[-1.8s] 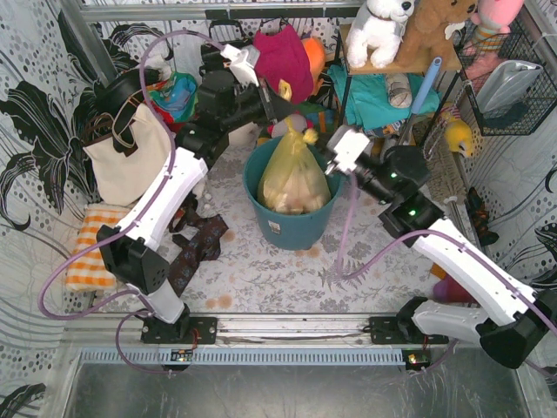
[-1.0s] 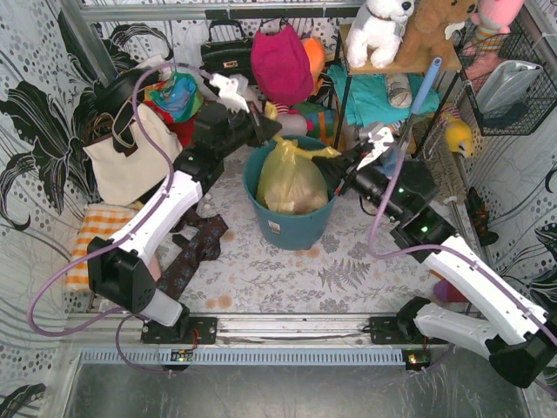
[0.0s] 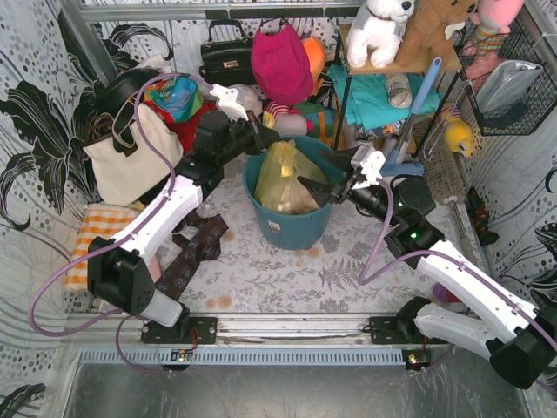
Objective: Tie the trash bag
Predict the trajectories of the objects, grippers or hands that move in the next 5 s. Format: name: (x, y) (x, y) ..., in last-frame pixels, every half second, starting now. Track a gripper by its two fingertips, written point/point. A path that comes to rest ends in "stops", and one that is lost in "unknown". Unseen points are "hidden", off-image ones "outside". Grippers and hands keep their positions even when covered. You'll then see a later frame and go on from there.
left gripper: (279, 137)/(278, 133) (280, 137)/(279, 133) (281, 135)/(280, 131) (286, 130)/(285, 127) (292, 124)/(291, 121) (298, 118)/(297, 114) (302, 118)/(301, 114) (302, 128)/(301, 125) (305, 128)/(304, 125) (307, 123)/(306, 119) (307, 112)/(305, 108)
right gripper: (297, 178)/(318, 152) (292, 174)/(307, 146) (284, 164)/(289, 156) (288, 165)/(291, 163) (294, 179)/(297, 176) (300, 192)/(303, 190) (298, 197)/(299, 192) (302, 207)/(309, 183) (292, 186)/(296, 173) (287, 171)/(290, 167) (292, 180)/(295, 177)

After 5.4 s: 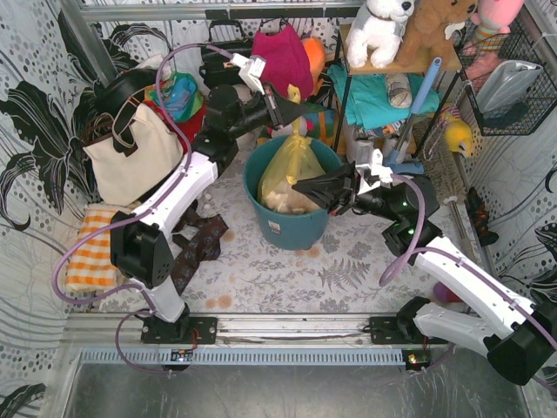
left gripper: (306, 111)/(305, 107) (307, 118)/(306, 114) (295, 113)/(280, 105) (257, 105)/(217, 99) (218, 163)/(178, 172) (210, 188)/(166, 199) (207, 196)/(162, 203) (205, 194)/(160, 200) stops
right gripper: (292, 187)/(294, 183) (292, 215)/(294, 200) (295, 214)/(305, 188) (313, 175)/(342, 146) (375, 172)/(423, 167) (399, 185)/(449, 193) (391, 199)/(439, 204) (387, 199)/(435, 202) stops

